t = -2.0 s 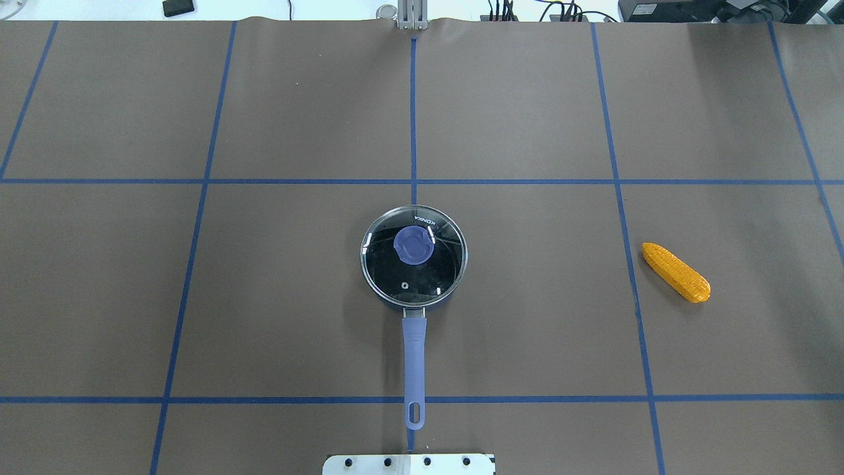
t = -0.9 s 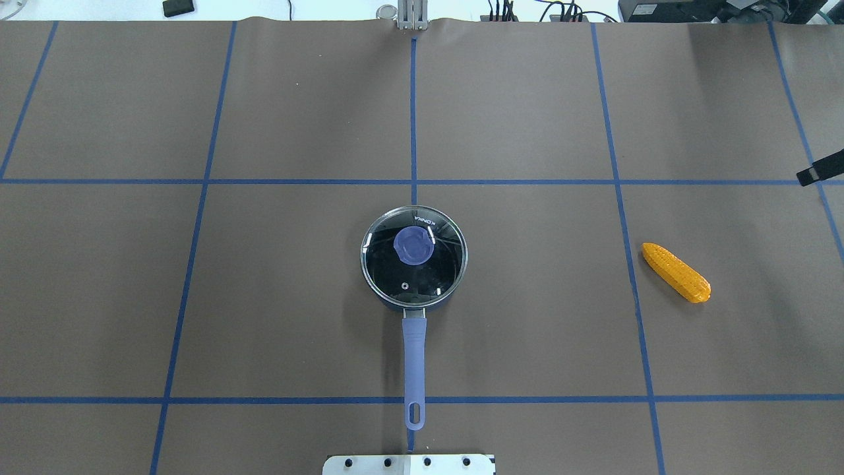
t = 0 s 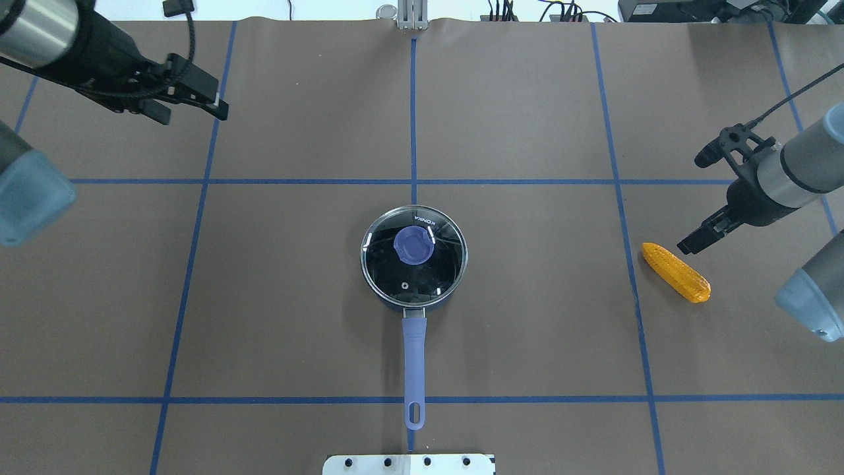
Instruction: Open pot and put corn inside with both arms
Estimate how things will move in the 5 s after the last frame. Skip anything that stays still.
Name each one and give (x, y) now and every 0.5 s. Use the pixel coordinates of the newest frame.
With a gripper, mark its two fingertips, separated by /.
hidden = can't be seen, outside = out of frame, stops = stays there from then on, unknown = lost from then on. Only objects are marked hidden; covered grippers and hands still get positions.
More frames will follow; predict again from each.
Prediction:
yellow corn cob: (675, 272) (675, 272) (675, 272) (675, 273) (674, 274) (681, 253) (680, 216) (682, 201) stops
robot's left gripper: (170, 117)/(224, 114) (274, 171)/(332, 169) (305, 187)/(366, 185) (312, 188)/(373, 186) (320, 185)/(381, 182) (348, 190)/(409, 188) (375, 207)/(434, 207) (379, 205)/(436, 207) (383, 224)/(438, 228) (385, 240)/(439, 245) (388, 243)/(437, 249)
robot's right gripper: (682, 249)/(716, 223) (669, 265)/(701, 237) (659, 280)/(690, 252) (659, 285)/(684, 261) (663, 284)/(676, 271) (670, 265)/(683, 253) (664, 222)/(679, 211) (665, 211)/(681, 201) stops

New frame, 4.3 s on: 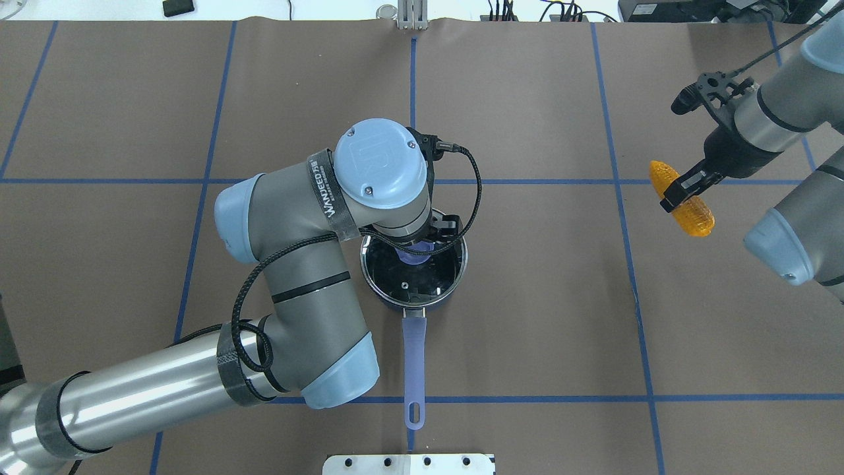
glass lid with blue knob: (414, 256) (414, 256) (413, 256) (406, 256) (384, 258) (326, 246) (248, 232) (185, 236) (121, 237) (81, 237) (72, 239)
yellow corn cob: (682, 198) (681, 199) (681, 200) (675, 197) (658, 184) (619, 176) (552, 182) (482, 199) (431, 219) (406, 235) (409, 249)
robot's left gripper: (385, 235)/(440, 240) (386, 242)/(438, 248) (391, 244)/(435, 249) (393, 244)/(432, 250) (376, 242)/(415, 250) (306, 235)/(344, 248) (227, 214)/(261, 230) (164, 220)/(194, 237) (100, 222)/(124, 238) (55, 222)/(79, 239) (48, 223)/(72, 240)
robot's right gripper: (665, 208)/(681, 198) (664, 209)/(681, 199) (664, 209)/(680, 199) (663, 210)/(680, 200) (645, 196)/(662, 186) (610, 182)/(629, 174) (534, 189)/(556, 184) (463, 202)/(487, 199) (411, 220)/(435, 217) (390, 238)/(413, 234) (394, 250)/(417, 246)

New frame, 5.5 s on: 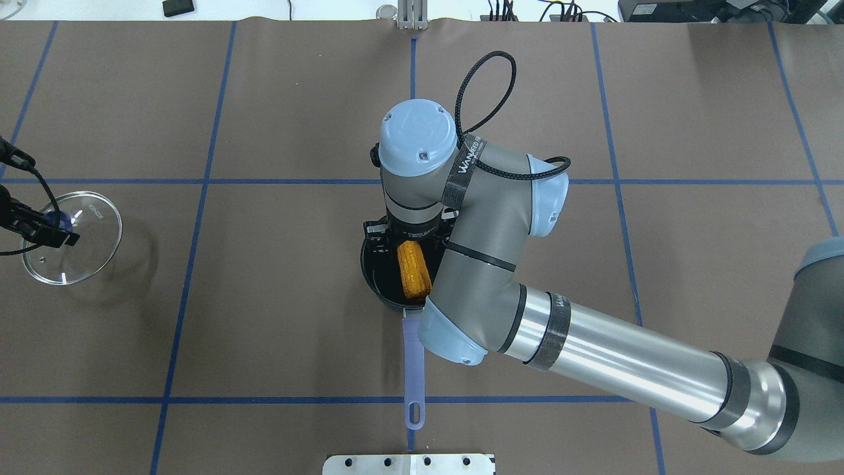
robot's left gripper: (48, 223)/(73, 239) (47, 225)/(72, 242) (48, 227)/(73, 243) (50, 228)/(74, 243) (51, 226)/(76, 241) (53, 223)/(78, 239) (49, 219)/(81, 240) (5, 197)/(36, 221) outside outside outside
robot's right gripper: (393, 253)/(432, 246) (386, 238)/(438, 227) (388, 233)/(439, 222) (389, 232)/(440, 222) (389, 231)/(441, 221) (390, 230)/(441, 220) (400, 213)/(452, 204) (488, 156)/(538, 147) (633, 111)/(681, 99) (789, 105)/(837, 98) outside

